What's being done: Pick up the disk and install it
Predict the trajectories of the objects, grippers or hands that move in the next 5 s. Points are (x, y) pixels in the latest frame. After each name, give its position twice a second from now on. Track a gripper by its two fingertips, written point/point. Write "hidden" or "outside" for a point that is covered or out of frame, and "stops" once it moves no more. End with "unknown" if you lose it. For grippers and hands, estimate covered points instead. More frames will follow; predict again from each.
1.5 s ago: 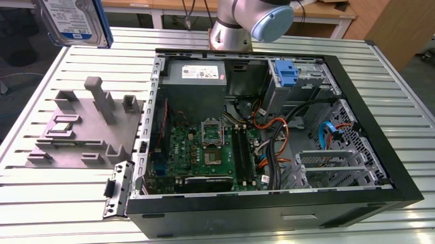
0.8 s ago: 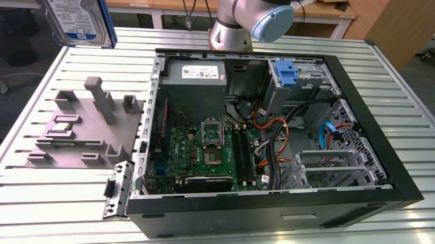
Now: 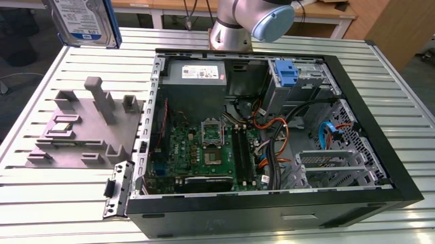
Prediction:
hard disk in blue caddy: (83, 16) (87, 16) (91, 16) (94, 16) (98, 16) (103, 16) (107, 16) (112, 16) (116, 16) (121, 16) (124, 16)

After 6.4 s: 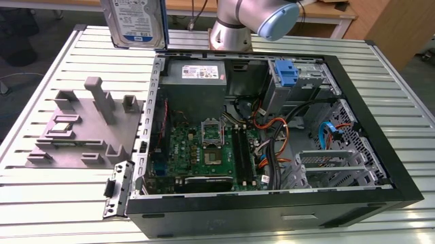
hard disk in blue caddy: (134, 16) (138, 16) (143, 16) (148, 16) (154, 16) (159, 16) (164, 16) (168, 16) (173, 16) (178, 16) (183, 16)

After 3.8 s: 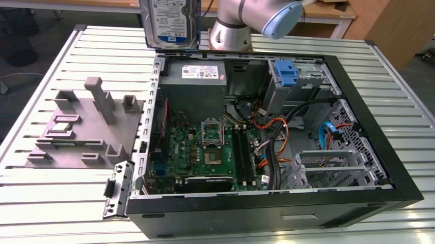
hard disk in blue caddy: (171, 16) (176, 16) (181, 16) (186, 16) (191, 16) (196, 16) (202, 16) (207, 16) (212, 16) (217, 16) (221, 16)

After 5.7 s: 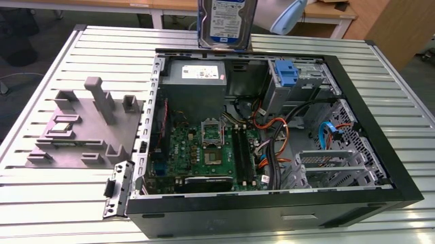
hard disk in blue caddy: (227, 16) (231, 16) (234, 16) (235, 16) (235, 17) (235, 17) (235, 18) (236, 19) stops

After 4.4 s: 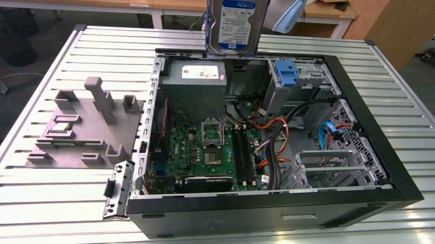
hard disk in blue caddy: (237, 20) (237, 21) (237, 22) (237, 23) (237, 24) (238, 25) (238, 26) (239, 27) (239, 28) stops
black robot gripper: outside outside outside (239, 2)/(239, 0) (239, 3)/(239, 0) (240, 4)/(240, 0) (240, 5)/(240, 0) (241, 7)/(241, 1) (241, 8)/(241, 2) stops

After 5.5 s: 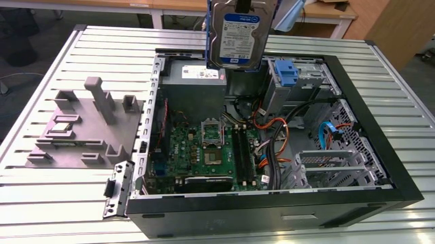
black robot gripper: (243, 12)/(242, 5) (243, 13)/(242, 6) (243, 14)/(242, 7) (243, 15)/(243, 8) (243, 16)/(243, 9) (243, 17)/(243, 10) (244, 18)/(243, 11) stops

